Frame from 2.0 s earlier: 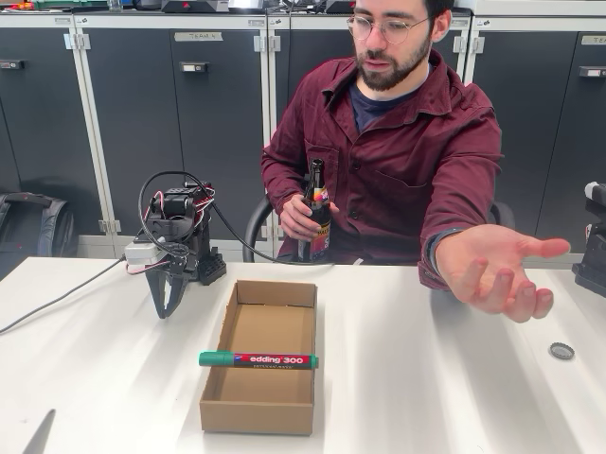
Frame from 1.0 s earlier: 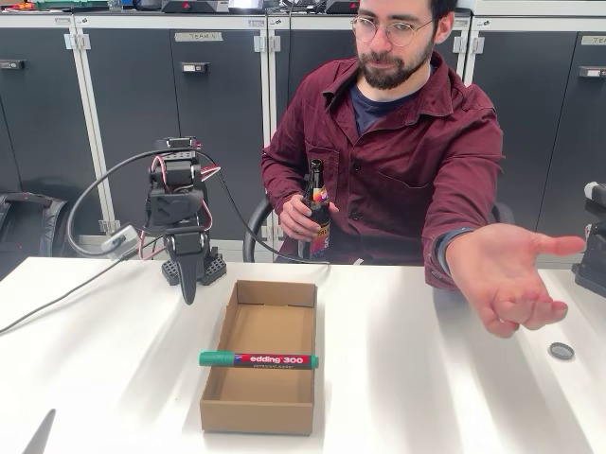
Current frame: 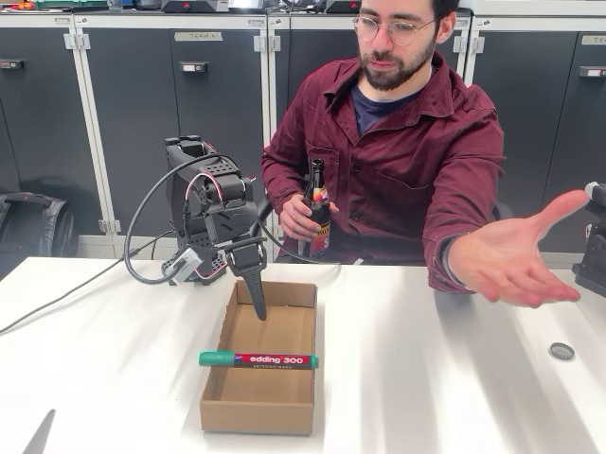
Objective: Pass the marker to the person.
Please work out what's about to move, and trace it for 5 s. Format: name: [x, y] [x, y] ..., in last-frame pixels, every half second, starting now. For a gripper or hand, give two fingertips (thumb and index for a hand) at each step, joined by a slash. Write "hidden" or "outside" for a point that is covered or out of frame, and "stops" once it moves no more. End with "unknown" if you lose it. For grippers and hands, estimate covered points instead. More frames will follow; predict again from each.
green-capped marker: [259, 360] [259, 360] [259, 360] [259, 360] [259, 360] [259, 360] [259, 359] [274, 331] [293, 285] [328, 251] [355, 259]
hand on the right: [587, 196]/[579, 296] [578, 225]/[576, 266] [579, 230]/[572, 257] [581, 229]/[567, 252] [585, 235]/[568, 257] [589, 244]/[569, 264] [592, 248]/[571, 266] [593, 249]/[573, 267] [592, 250]/[571, 268] [542, 259]/[508, 281] [499, 242]/[459, 260]
gripper: [263, 320]/[264, 323] [250, 335]/[247, 339] [237, 346]/[230, 351] [227, 352]/[216, 359] [226, 359]/[214, 368] [223, 362]/[211, 370] [219, 364]/[215, 366] [225, 350]/[223, 351] [257, 288]/[260, 283] [297, 245]/[301, 235] [348, 232]/[354, 220]

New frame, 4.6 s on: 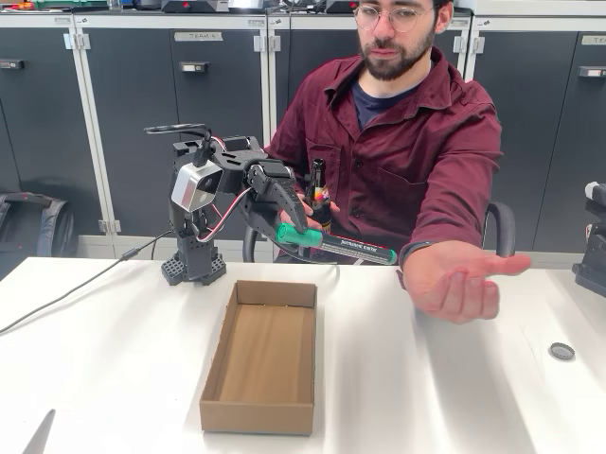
green-capped marker: [336, 245] [360, 262] [384, 279] [392, 247] [395, 203] [393, 181] [386, 197] [384, 209] [400, 223] [420, 239] [433, 236]
hand on the right: [529, 261]/[492, 285] [491, 238]/[451, 253] [453, 215]/[410, 222] [447, 212]/[402, 219] [449, 215]/[404, 223] [450, 217]/[406, 225] [446, 233]/[402, 232] [453, 236]/[407, 227] [444, 235]/[412, 240] [430, 234]/[415, 258] [421, 220]/[415, 255]
gripper: [300, 247]/[305, 236] [359, 235]/[365, 223] [368, 263]/[375, 253] [374, 226]/[380, 215] [387, 167]/[391, 156] [381, 186]/[386, 177] [365, 213]/[371, 205] [364, 219]/[371, 207] [364, 217]/[375, 198] [367, 181]/[375, 160] [362, 179]/[371, 159]

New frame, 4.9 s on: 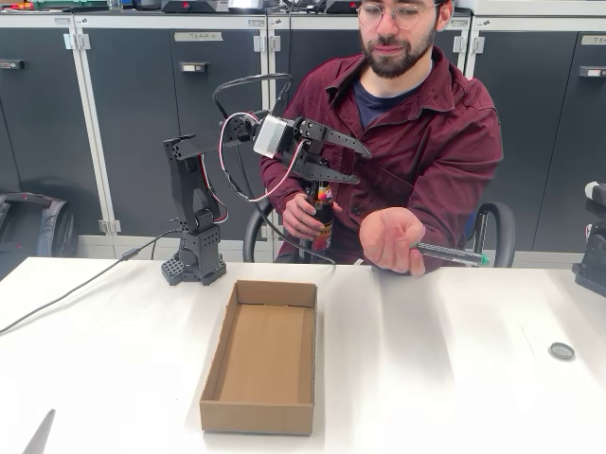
green-capped marker: [436, 252] [424, 176] [404, 149] [371, 196] [338, 243] [315, 283] [307, 311] [299, 340] [304, 349] stops
hand on the right: [419, 233]/[418, 272] [425, 170]/[405, 187] [414, 150]/[386, 154] [378, 193]/[356, 200] [342, 236]/[326, 246] [315, 276]/[305, 289] [303, 311]/[297, 329] [292, 346]/[290, 368] [297, 343]/[290, 363] [312, 271]/[303, 289] [364, 130]/[353, 140]
gripper: [362, 179]/[370, 159] [361, 183]/[370, 163] [360, 186]/[369, 166] [359, 189]/[368, 168] [358, 189]/[368, 169] [358, 190]/[367, 170] [358, 191]/[367, 172] [358, 191]/[367, 172] [357, 195]/[366, 176] stops

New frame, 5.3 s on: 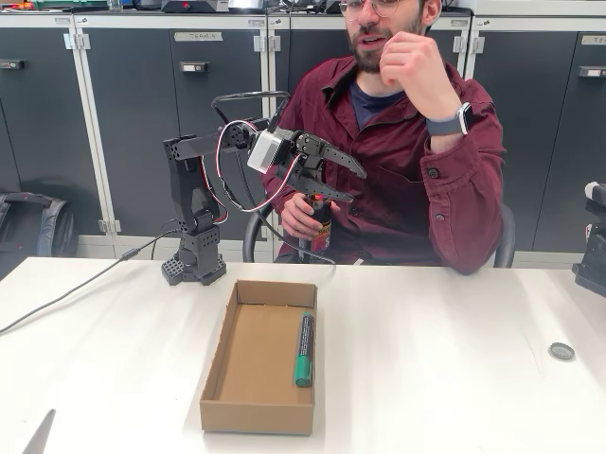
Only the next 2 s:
hand on the right: [395, 45]/[383, 51] [402, 49]/[394, 43] [402, 52]/[397, 49] [406, 54]/[401, 50] [408, 57]/[402, 52]

